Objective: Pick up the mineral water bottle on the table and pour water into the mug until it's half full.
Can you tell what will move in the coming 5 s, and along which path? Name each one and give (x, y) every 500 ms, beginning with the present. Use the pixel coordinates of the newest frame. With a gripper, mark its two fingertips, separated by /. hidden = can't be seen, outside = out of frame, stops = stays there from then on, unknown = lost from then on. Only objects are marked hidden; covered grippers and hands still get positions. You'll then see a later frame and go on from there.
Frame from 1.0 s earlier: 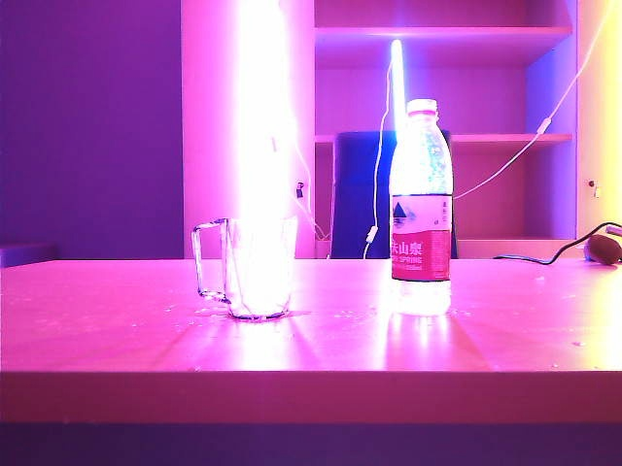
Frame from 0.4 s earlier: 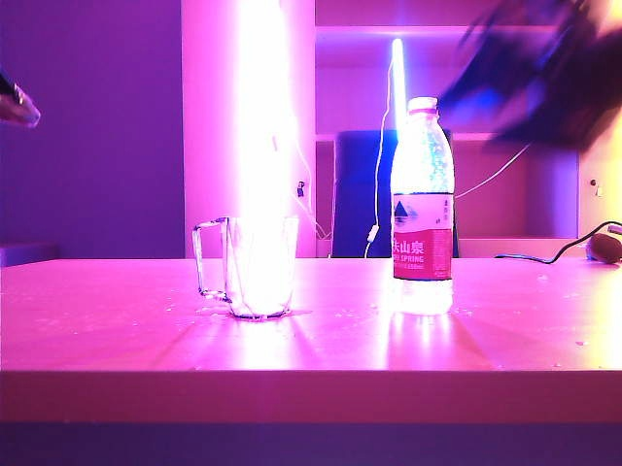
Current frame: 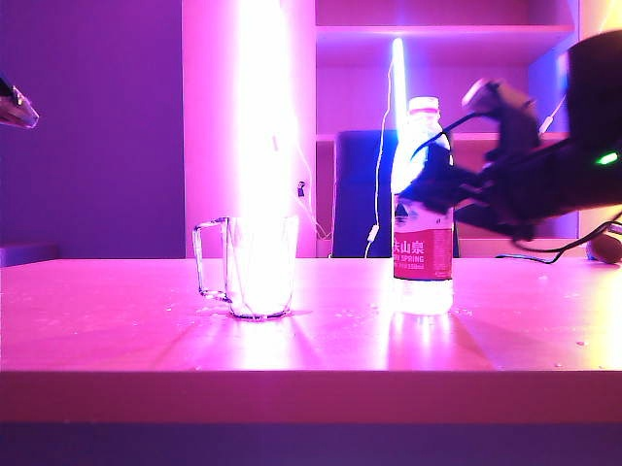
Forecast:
water bottle with red label: (422, 209) (426, 201) (371, 165) (379, 187) (387, 171) (386, 164) (388, 168) (379, 181) (396, 201) (394, 208) (386, 208)
left gripper: (38, 118)/(33, 126) (39, 118)/(34, 126) (40, 115)/(35, 124) (44, 108)/(38, 117) (43, 108)/(37, 117) (43, 110)/(37, 118) (43, 110)/(37, 118) (39, 116)/(34, 125) (37, 121)/(31, 131) (34, 74)/(29, 85) outside
right gripper: (398, 196)/(451, 214) (398, 210)/(443, 214) (343, 184)/(385, 159) (378, 223)/(387, 174) (402, 210)/(396, 158) (405, 203)/(395, 151) (397, 210)/(395, 155) (352, 198)/(400, 173) (359, 220)/(422, 218) (350, 204)/(428, 216) (347, 208)/(420, 216)

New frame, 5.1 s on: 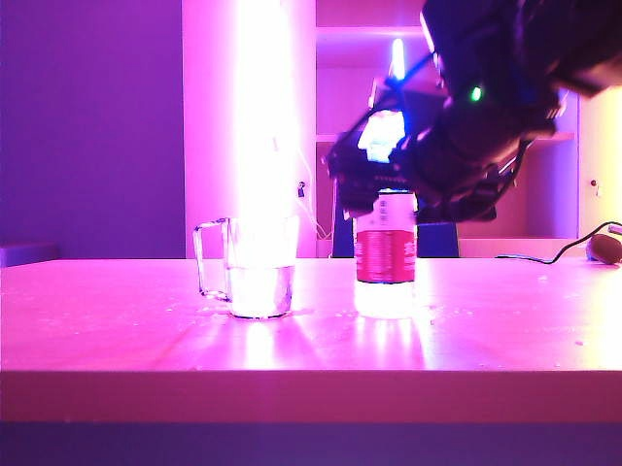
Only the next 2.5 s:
right gripper: (347, 212)/(418, 217) (336, 149)/(413, 160) outside outside outside outside

